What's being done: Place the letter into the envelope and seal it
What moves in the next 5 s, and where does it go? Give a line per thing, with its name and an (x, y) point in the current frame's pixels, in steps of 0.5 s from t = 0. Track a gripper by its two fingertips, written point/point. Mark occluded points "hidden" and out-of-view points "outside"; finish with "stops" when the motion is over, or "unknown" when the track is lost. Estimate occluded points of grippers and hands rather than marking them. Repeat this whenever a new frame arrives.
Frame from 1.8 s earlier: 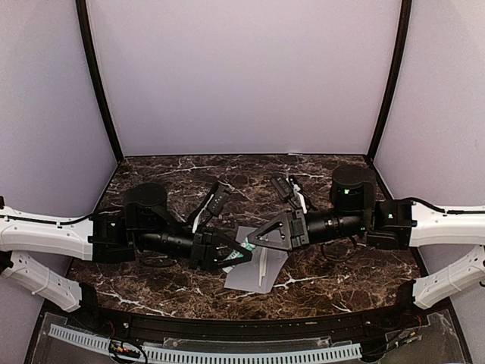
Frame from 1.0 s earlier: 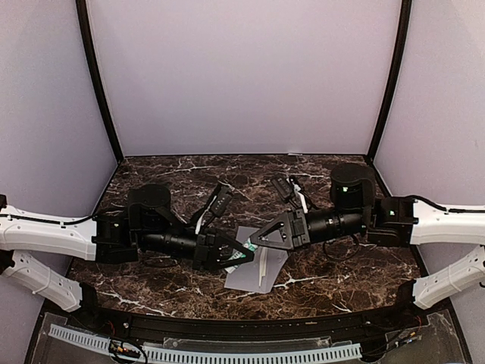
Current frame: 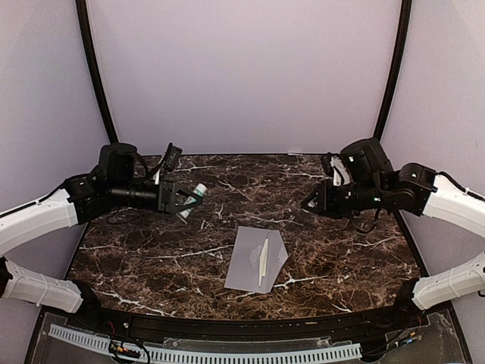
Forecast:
green and white glue stick: (192, 201) (153, 188) (145, 190) (145, 194) (144, 195) (145, 194) (165, 189) (195, 190) (217, 184) (225, 184) (233, 184)
small white glue cap: (311, 203) hidden hidden (377, 223) (377, 222) (378, 221) (378, 221) (378, 221) hidden hidden hidden
robot's left gripper: (199, 202)/(202, 202) (149, 182)/(153, 182) (147, 192)/(151, 192) (147, 193)/(151, 194) (147, 195)/(151, 195) (147, 194)/(151, 194) (170, 184)/(171, 185) (212, 193)/(211, 193) (227, 177)/(227, 176) (236, 180)/(236, 179) (243, 183)/(242, 181)
robot's right gripper: (304, 204)/(309, 206) (358, 208)/(364, 210) (369, 217)/(374, 219) (377, 222)/(382, 223) (374, 220)/(384, 223) (372, 213)/(391, 220) (355, 177)/(370, 187) (305, 177)/(309, 184) (241, 168)/(244, 173) (229, 161)/(232, 165) (230, 164)/(231, 165)

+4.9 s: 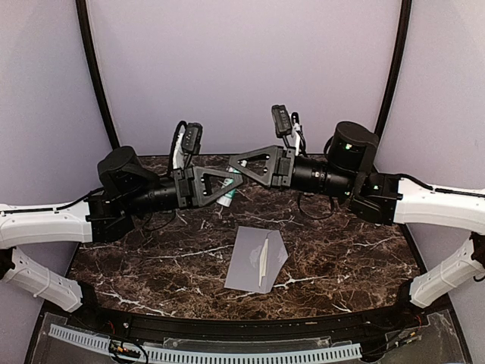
green and white glue stick: (231, 184) (241, 183) (244, 184) (244, 184) (244, 186) (241, 193) (239, 204) (237, 196) (234, 178) (232, 173) (230, 175)
robot's left gripper: (242, 180)/(242, 180) (241, 197)/(238, 195) (241, 206)/(238, 204) (242, 206)/(240, 205) (242, 205)/(241, 204) (238, 208)/(241, 207) (235, 224)/(239, 224) (240, 220)/(244, 218) (236, 200)/(235, 199) (232, 201)/(227, 202) (232, 201)/(226, 202)
robot's right gripper: (230, 163)/(231, 165) (240, 164)/(242, 166) (240, 164)/(241, 166) (240, 164)/(241, 166) (241, 164)/(242, 166) (238, 172)/(242, 175) (237, 192)/(242, 194) (246, 181)/(262, 189) (255, 169)/(257, 174) (235, 172)/(231, 171) (228, 174)/(226, 174)

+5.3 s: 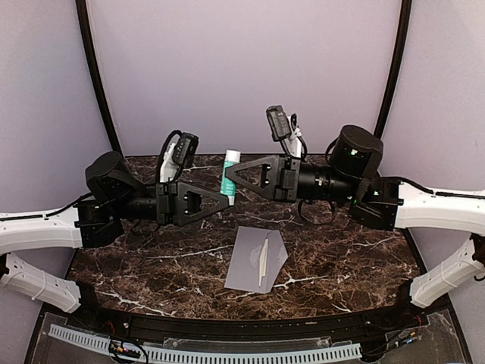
green and white glue stick: (230, 177) (223, 185) (217, 195) (221, 189) (223, 183) (218, 184) (216, 187) (217, 190) (217, 191) stops
robot's left gripper: (231, 199)/(228, 200) (225, 196)/(227, 196) (217, 214)/(222, 213) (222, 209)/(226, 208) (225, 205)/(225, 205) (218, 207)/(213, 208) (217, 213)/(212, 214) (219, 209)/(217, 210) (216, 212)/(217, 212) (216, 218)/(219, 218) (216, 216)/(219, 216)
robot's right gripper: (226, 174)/(226, 174) (217, 172)/(221, 174) (212, 193)/(218, 194) (217, 187)/(232, 191) (233, 181)/(239, 184) (216, 186)/(215, 185) (210, 185)/(209, 184) (210, 183)/(211, 183) (205, 188)/(210, 189) (208, 195)/(215, 196) (204, 197)/(222, 199)

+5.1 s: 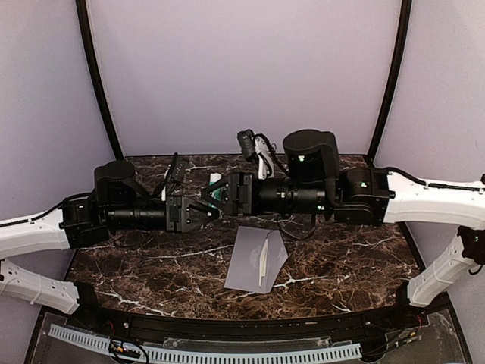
green and white glue stick: (215, 194) (208, 195) (209, 204) (214, 199) (217, 199) (219, 208) (222, 203) (214, 199) (207, 199) (205, 202) (205, 204)
robot's left gripper: (215, 215)/(218, 215) (210, 219)/(206, 221) (211, 227)/(205, 229) (215, 221)/(211, 223) (215, 217)/(217, 218) (215, 225)/(219, 226) (219, 222)/(223, 223) (214, 219)/(214, 220) (207, 223)/(202, 225) (208, 228)/(201, 229) (207, 231)/(200, 233)
robot's right gripper: (202, 195)/(221, 196) (215, 191)/(217, 190) (203, 197)/(202, 196) (204, 193)/(206, 192) (210, 193)/(215, 193) (214, 203)/(220, 205) (217, 202)/(235, 206) (249, 196)/(257, 196) (248, 209)/(243, 202) (214, 200)/(212, 196) (202, 203)/(202, 201)

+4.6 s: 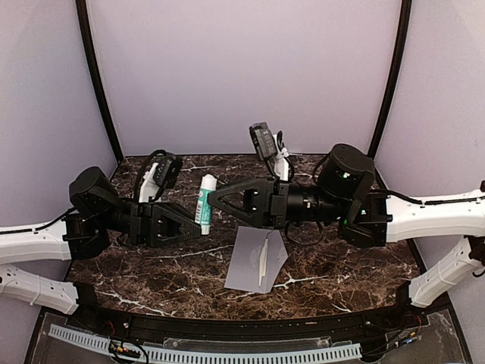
green and white glue stick: (205, 203) (205, 204) (208, 204) (210, 209) (213, 215) (201, 208) (193, 204) (194, 205) (196, 207) (198, 200) (205, 206)
robot's left gripper: (207, 229)/(201, 231) (207, 232)/(201, 234) (210, 226)/(208, 227) (210, 229)/(212, 230) (212, 234)/(215, 235) (201, 223)/(200, 224) (194, 229)/(189, 231) (197, 230)/(191, 231) (196, 231)/(191, 232) (201, 221)/(201, 221) (205, 226)/(208, 226)
robot's right gripper: (208, 200)/(207, 197) (202, 203)/(201, 201) (204, 200)/(206, 199) (204, 204)/(210, 205) (205, 212)/(219, 213) (204, 208)/(217, 207) (194, 212)/(199, 209) (191, 207)/(195, 204) (188, 210)/(190, 209) (189, 200)/(194, 200) (199, 209)/(205, 210)

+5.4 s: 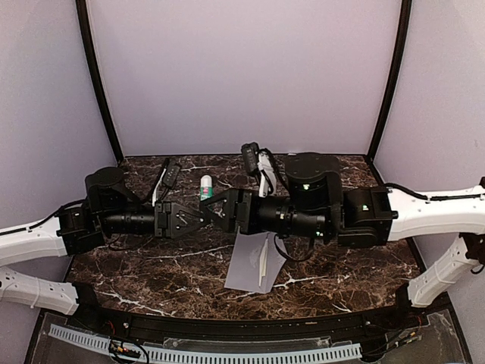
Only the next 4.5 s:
green and white glue stick: (206, 199) (204, 202) (202, 204) (201, 202) (204, 202) (218, 208) (210, 214) (203, 220) stops
robot's left gripper: (209, 220)/(210, 220) (207, 226)/(204, 227) (205, 228)/(201, 230) (204, 225)/(201, 227) (203, 225)/(205, 225) (191, 217)/(197, 219) (198, 203)/(200, 201) (205, 205)/(204, 204) (208, 207)/(207, 206) (209, 208)/(208, 208)
robot's right gripper: (201, 205)/(222, 205) (211, 212)/(221, 208) (197, 213)/(203, 210) (192, 211)/(195, 210) (193, 211)/(199, 210) (210, 213)/(216, 213) (201, 221)/(206, 220) (194, 230)/(198, 228) stops

